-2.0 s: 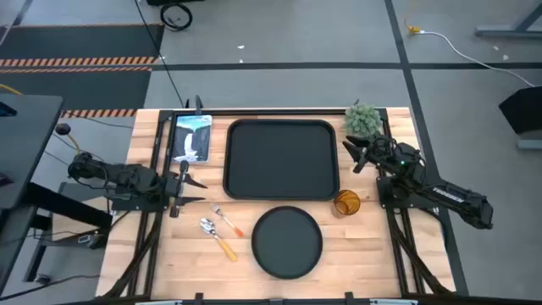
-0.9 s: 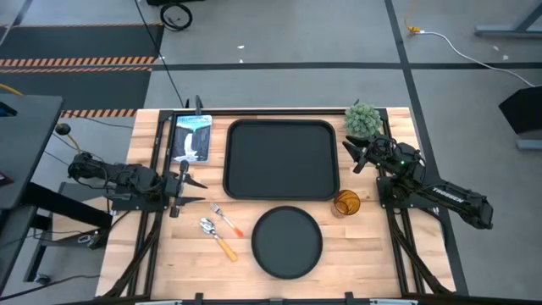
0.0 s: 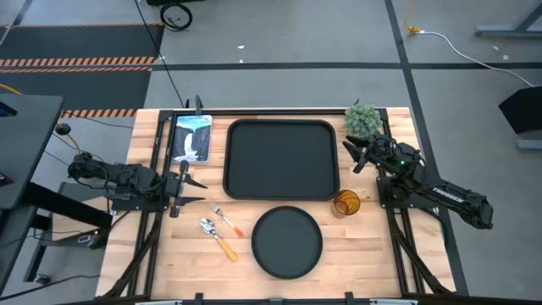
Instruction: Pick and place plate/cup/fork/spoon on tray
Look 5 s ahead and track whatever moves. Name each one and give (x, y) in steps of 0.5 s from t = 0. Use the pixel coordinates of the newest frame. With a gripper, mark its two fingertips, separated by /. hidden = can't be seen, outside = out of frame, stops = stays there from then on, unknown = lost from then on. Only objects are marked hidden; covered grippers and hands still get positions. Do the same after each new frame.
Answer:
amber cup: (346, 204) (346, 204) (346, 204) (346, 204) (346, 204) (346, 204) (346, 204) (346, 204) (346, 208) (357, 192) (345, 163)
robot's right gripper: (342, 142)/(346, 137) (343, 141)/(346, 136) (347, 137)/(349, 132) (335, 157)/(336, 152) (330, 171)/(331, 165) (341, 187)/(342, 179) (342, 196)/(343, 184) (345, 198)/(345, 190) (348, 197)/(348, 197) (359, 187)/(359, 187) (347, 149)/(347, 149)

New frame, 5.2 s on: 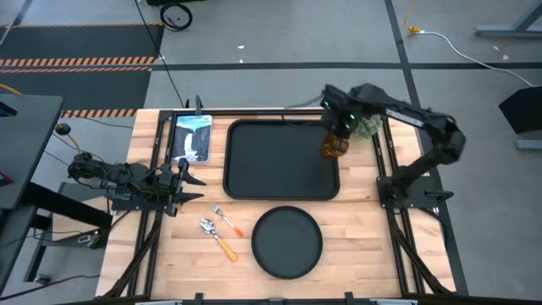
amber cup: (335, 147) (320, 130) stops
robot's right gripper: (337, 137)/(337, 137) (323, 120)/(323, 120) (327, 117)/(328, 116) (325, 118)/(327, 116) (324, 120)/(327, 115) (326, 115)/(330, 109) (292, 155)/(293, 147) (289, 195)/(292, 188) (305, 218)/(307, 211) (310, 224)/(314, 217) (310, 223)/(312, 219)

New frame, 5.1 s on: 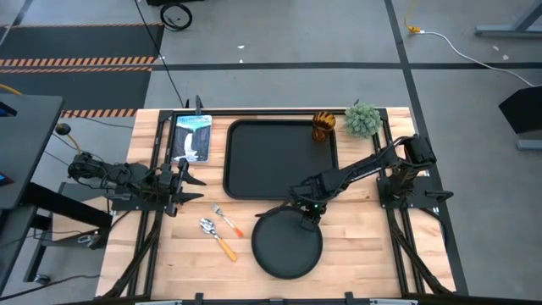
round black plate: (287, 242) (296, 249) (300, 212) (307, 177) (312, 169) (305, 169) stops
robot's left gripper: (206, 185)/(203, 195) (206, 185)/(203, 195) (206, 185)/(203, 195) (206, 185)/(203, 195) (206, 185)/(203, 195) (206, 185)/(203, 195) (206, 185)/(203, 195) (206, 185)/(203, 195) (204, 183)/(201, 191) (205, 184)/(201, 191) (207, 212)/(202, 218)
robot's right gripper: (310, 223)/(312, 219) (311, 222)/(311, 222) (312, 190)/(312, 190) (334, 167)/(334, 166) (339, 162)/(341, 162) (340, 157)/(346, 156) (299, 172)/(303, 168) (272, 198)/(274, 192) (254, 210)/(255, 202) (249, 196)/(250, 189) (230, 230)/(231, 222)

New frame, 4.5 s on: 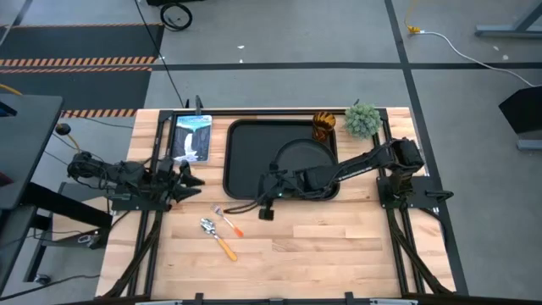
fork with orange handle: (227, 220) (227, 220) (227, 220) (227, 220) (227, 220) (229, 221) (236, 219) (235, 214) (248, 194) (260, 173) (257, 165)
robot's left gripper: (205, 184)/(201, 191) (207, 212)/(202, 218) (202, 216)/(196, 223) (203, 216)/(198, 223) (205, 213)/(201, 221) (205, 213)/(201, 220) (205, 213)/(201, 220) (205, 213)/(201, 220) (205, 213)/(201, 220) (207, 209)/(203, 217) (208, 205)/(205, 213)
robot's right gripper: (249, 196)/(250, 189) (230, 230)/(231, 222) (216, 231)/(219, 221) (221, 225)/(225, 213) (225, 226)/(229, 216) (228, 222)/(229, 220) (233, 219)/(234, 218) (232, 214)/(233, 214) (246, 180)/(246, 180) (263, 172)/(264, 172) (256, 167)/(257, 167)

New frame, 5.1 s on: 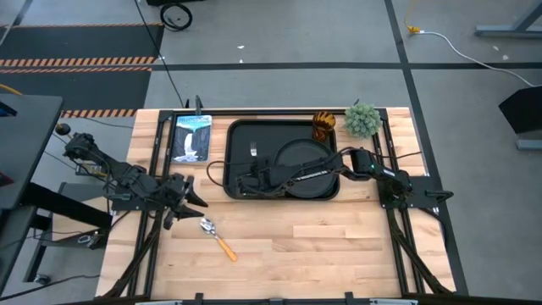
robot's left gripper: (208, 207)/(204, 215) (207, 208)/(203, 216) (207, 208)/(203, 216) (207, 208)/(204, 216) (210, 192)/(209, 201) (210, 181)/(211, 190) (212, 203)/(213, 207) (222, 216)/(225, 220) (221, 233)/(228, 235) (217, 246)/(225, 245) (215, 245)/(224, 244)
robot's right gripper: (256, 167)/(257, 167) (259, 168)/(260, 168) (258, 170)/(260, 170) (252, 166)/(258, 165) (244, 163)/(249, 160) (230, 146)/(233, 141) (238, 139)/(240, 133) (266, 124)/(268, 117) (268, 128)/(268, 121) (267, 132)/(267, 125) (268, 138)/(268, 132)

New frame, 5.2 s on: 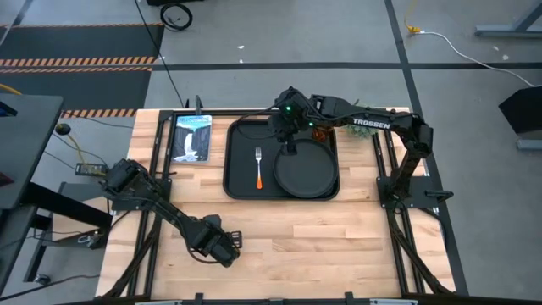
spoon with yellow handle: hidden hidden (217, 240) (228, 211) (245, 170) (247, 164) (245, 167) stops
robot's left gripper: (215, 247)/(223, 246) (214, 252)/(216, 252) (215, 251)/(218, 251) (225, 219)/(228, 220) (249, 170)/(252, 171) (245, 171)/(248, 172) (242, 170)/(244, 171) (239, 172)/(246, 173) (241, 162)/(247, 165) (247, 159)/(251, 165) (246, 163)/(247, 164)
robot's right gripper: (268, 138)/(267, 132) (268, 139)/(268, 133) (269, 138)/(269, 132) (271, 135)/(270, 128) (285, 119)/(285, 112) (290, 124)/(290, 118) (287, 127)/(286, 121) (287, 128)/(287, 121) (294, 131)/(294, 124) (306, 151)/(306, 145) (319, 162)/(319, 156)

